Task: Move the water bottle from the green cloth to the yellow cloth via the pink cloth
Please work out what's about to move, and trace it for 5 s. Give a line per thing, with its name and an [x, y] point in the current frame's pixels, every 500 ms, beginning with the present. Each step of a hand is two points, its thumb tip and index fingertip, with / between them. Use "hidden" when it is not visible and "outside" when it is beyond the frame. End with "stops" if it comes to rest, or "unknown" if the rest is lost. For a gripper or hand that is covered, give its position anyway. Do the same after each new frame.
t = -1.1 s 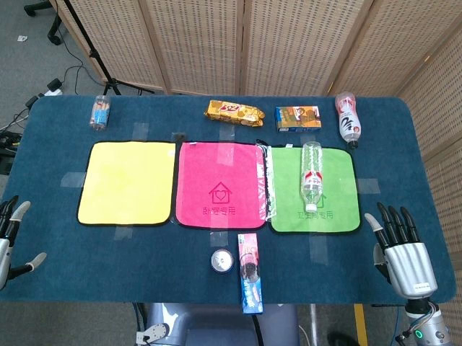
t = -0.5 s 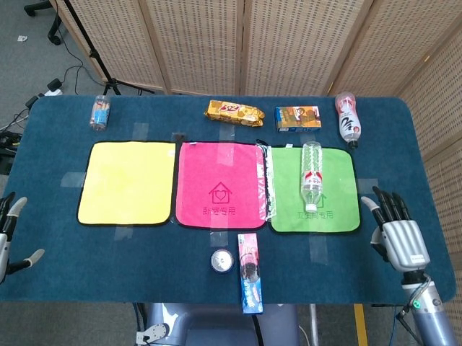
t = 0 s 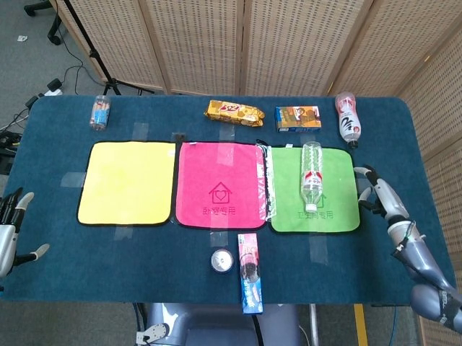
clear plastic water bottle: [312, 176] [312, 176] [308, 176] [287, 179] [256, 185] [240, 185] [222, 187] stops
left robot hand: [48, 245]/[32, 193] [47, 242]/[31, 190] [46, 241]/[30, 189] [45, 240]/[28, 189] [43, 240]/[26, 188] [43, 240]/[26, 188] [42, 241]/[24, 188] [41, 241]/[23, 189] [45, 244]/[28, 191] [49, 242]/[32, 189] [110, 205]/[120, 168]
right robot hand: [369, 189]/[354, 169] [355, 172]/[343, 155] [332, 174]/[321, 158] [302, 177]/[292, 162] [270, 182]/[259, 167] [254, 180]/[244, 166] [235, 181]/[224, 167] [245, 177]/[231, 158] [295, 195]/[291, 149] [363, 232]/[371, 186] [375, 235]/[388, 188]

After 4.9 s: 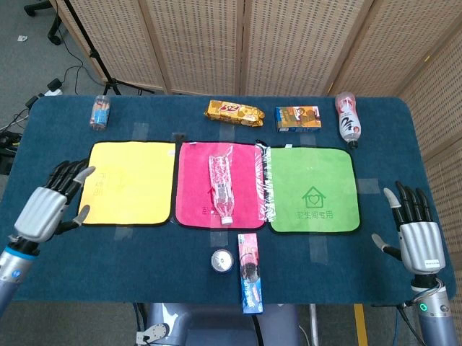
clear plastic water bottle: [222, 187] [222, 187] [222, 187] [222, 187] [211, 185] [186, 178] [166, 174] [155, 174] [143, 173] stops
left robot hand: [88, 206]/[94, 167] [199, 198]/[224, 172] [235, 205]/[257, 192] [234, 208]/[254, 199] [217, 203]/[233, 194] [191, 198]/[207, 187] [173, 191]/[188, 180] [155, 187]/[170, 175] [130, 183]/[143, 168] [102, 183]/[108, 150] [78, 186]/[76, 131]
right robot hand: [373, 235]/[385, 189] [384, 233]/[402, 186] [390, 231]/[410, 184] [395, 230]/[419, 181] [395, 229]/[419, 181] [393, 230]/[415, 182] [389, 231]/[409, 182] [387, 231]/[406, 183] [383, 234]/[401, 185] [380, 236]/[397, 187] [379, 238]/[395, 189]

